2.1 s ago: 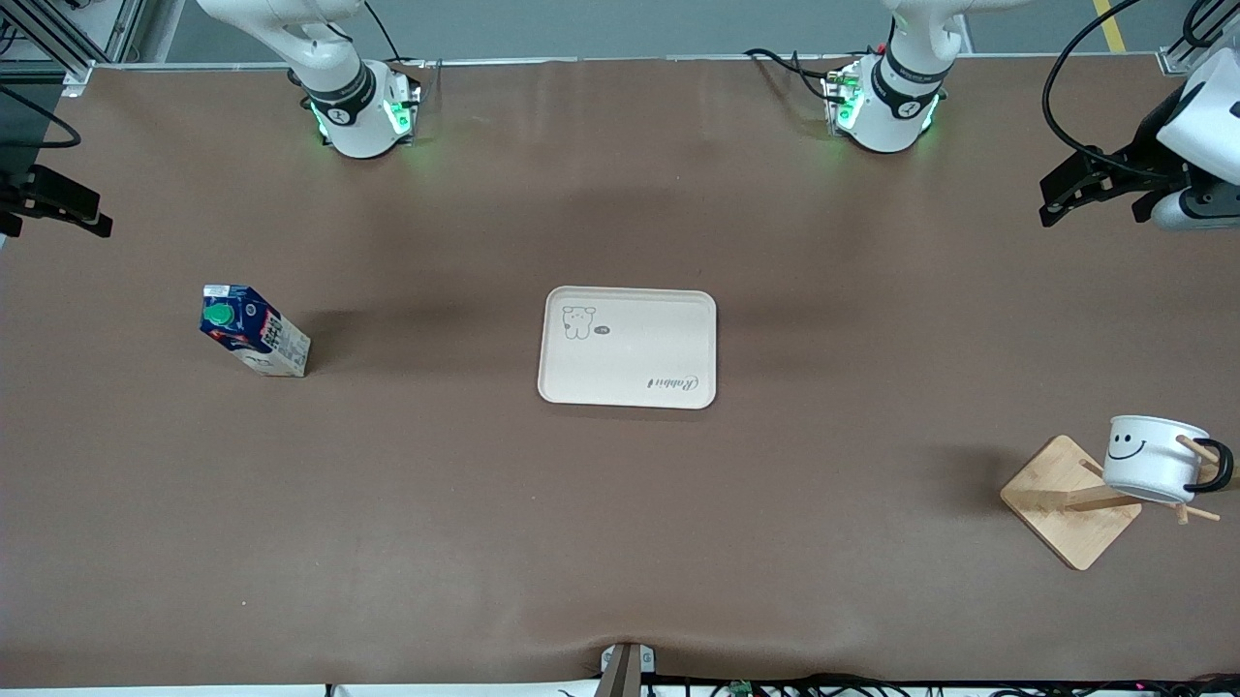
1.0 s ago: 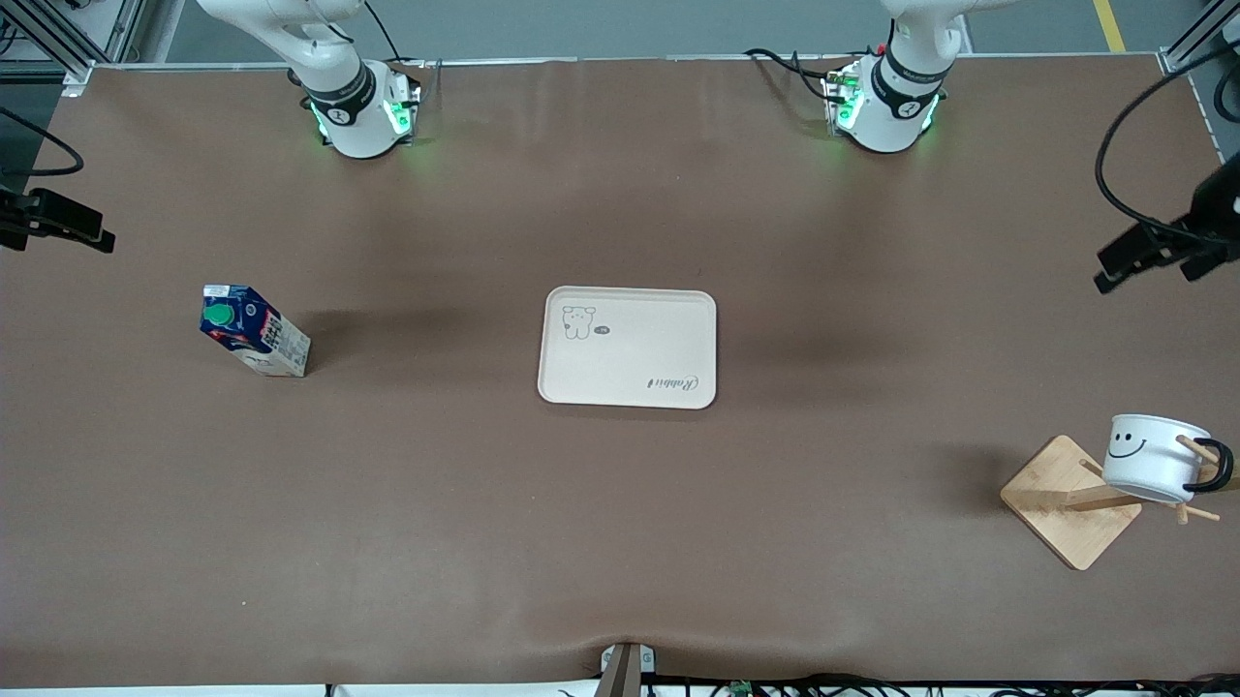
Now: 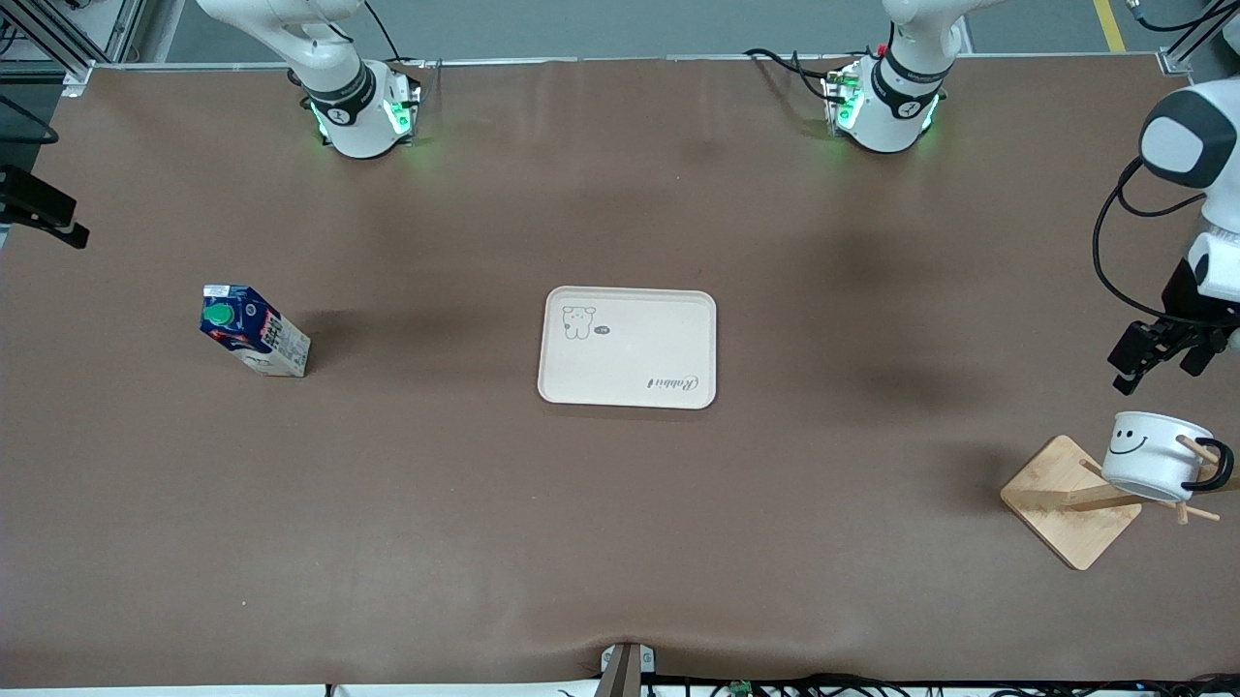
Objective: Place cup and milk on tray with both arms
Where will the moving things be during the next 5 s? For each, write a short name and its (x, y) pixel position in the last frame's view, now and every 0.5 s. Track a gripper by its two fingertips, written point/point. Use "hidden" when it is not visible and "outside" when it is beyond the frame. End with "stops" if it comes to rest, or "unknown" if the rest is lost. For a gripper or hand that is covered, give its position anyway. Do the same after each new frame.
white smiley mug: (1161, 457) (1161, 457) (1161, 457) (1161, 457) (1161, 461) (1147, 459) (1117, 449) (1087, 439) (1042, 425) (906, 388) (808, 362)
robot's left gripper: (1125, 391)/(1186, 374) (1117, 415)/(1175, 399) (1110, 439)/(1157, 428) (1108, 442)/(1144, 436) (1107, 444)/(1126, 442) (1094, 449)/(1101, 449) (1082, 452)/(1089, 452) (1059, 433)/(1066, 433) (1004, 404)/(1010, 404) (882, 363)/(888, 363) (743, 325)/(749, 325)
robot's right gripper: outside/(85, 241) (26, 249)/(110, 246) (14, 246)/(100, 245) (19, 250)/(104, 249) (14, 249)/(99, 249) (14, 249)/(98, 249) (17, 253)/(100, 253) (32, 272)/(114, 272) (95, 319)/(168, 318) (112, 327)/(181, 327) (151, 325)/(212, 327)

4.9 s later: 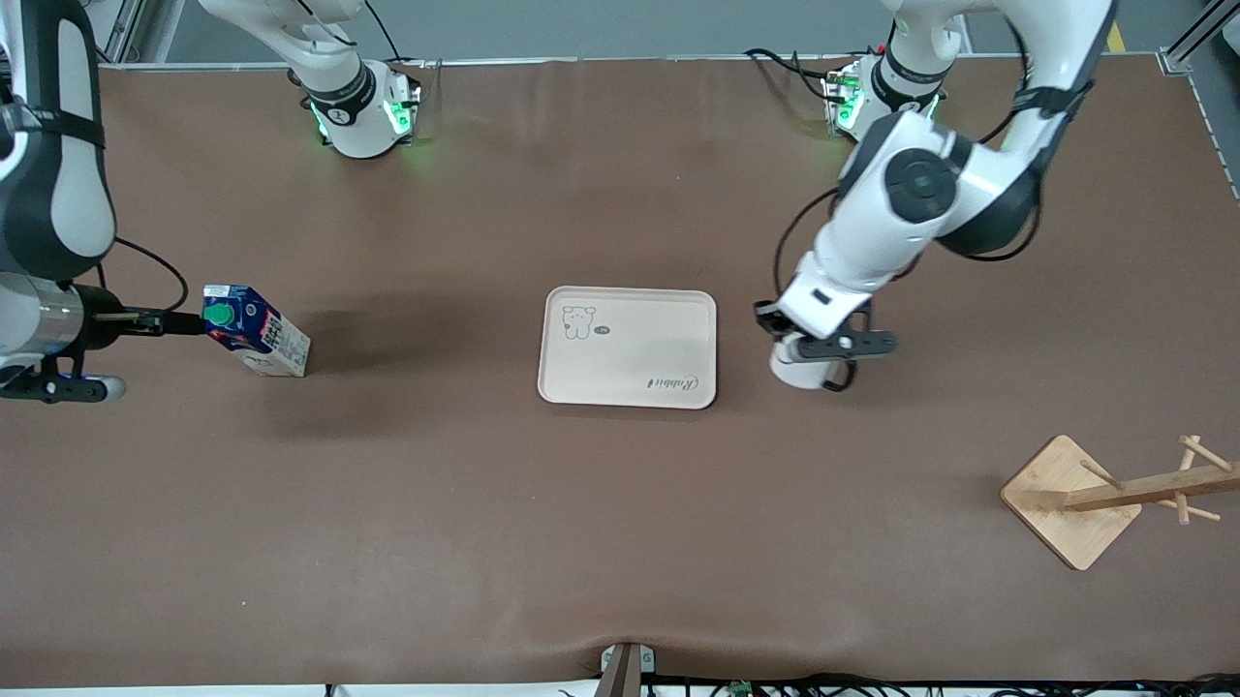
white smiley mug: (808, 362) hidden hidden hidden hidden (690, 314) stops
blue and white milk carton: (254, 331) (254, 331) (254, 331) (281, 330) (327, 328) (374, 326) (468, 312) (547, 310) (572, 314) stops
robot's left gripper: (774, 334)/(780, 334) (684, 315)/(689, 314) (654, 311)/(658, 310) (657, 310)/(668, 308) (646, 318)/(693, 307) (696, 337)/(752, 319) (820, 345)/(883, 326) (946, 337)/(1014, 319) (1019, 311)/(1098, 296) (1045, 262)/(1132, 246) (1078, 213)/(1170, 205)
robot's right gripper: (139, 325)/(202, 327) (173, 319)/(231, 321) (206, 312)/(255, 314) (197, 309)/(235, 310) (151, 305)/(191, 305) (299, 310)/(339, 310) (451, 285)/(488, 288) (539, 282)/(575, 285) (560, 297)/(599, 300) (554, 299)/(612, 303) (470, 296)/(535, 307)

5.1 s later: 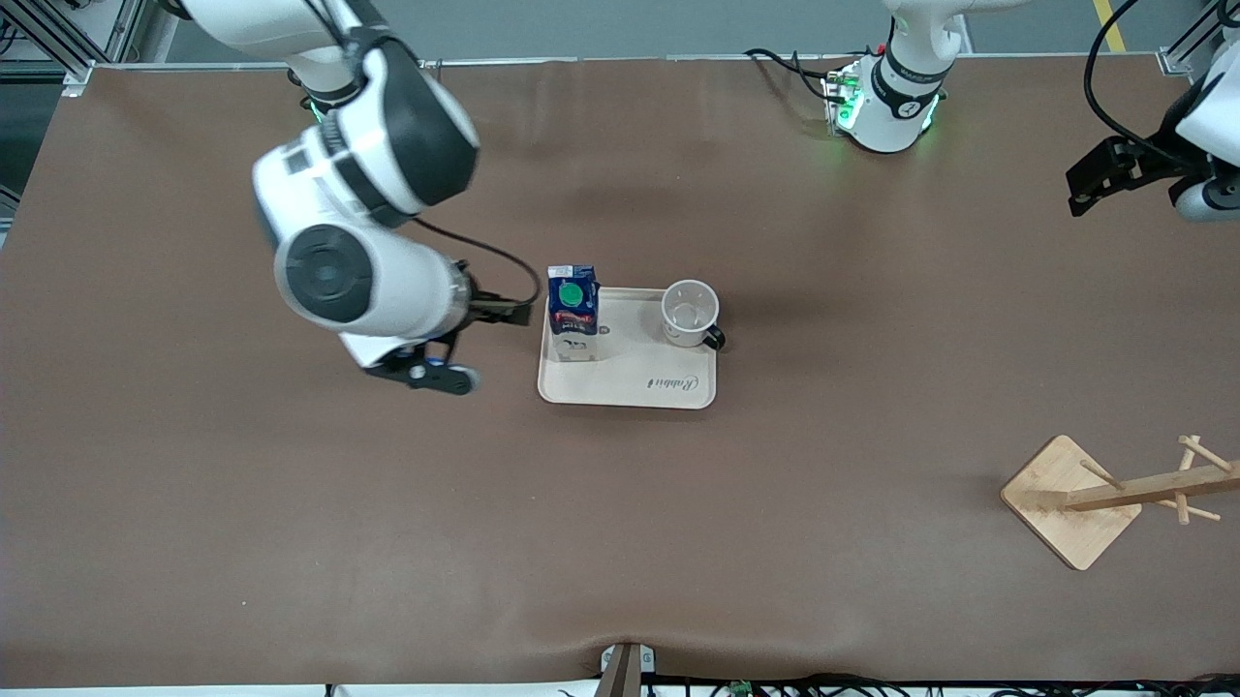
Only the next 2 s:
robot's left gripper: (1076, 209)/(1167, 200) (1062, 200)/(1152, 193) (1044, 206)/(1131, 202) stops
robot's right gripper: (454, 297)/(520, 310) (311, 324)/(376, 343) (118, 331)/(203, 336) (82, 295)/(164, 294) (38, 295)/(122, 279)

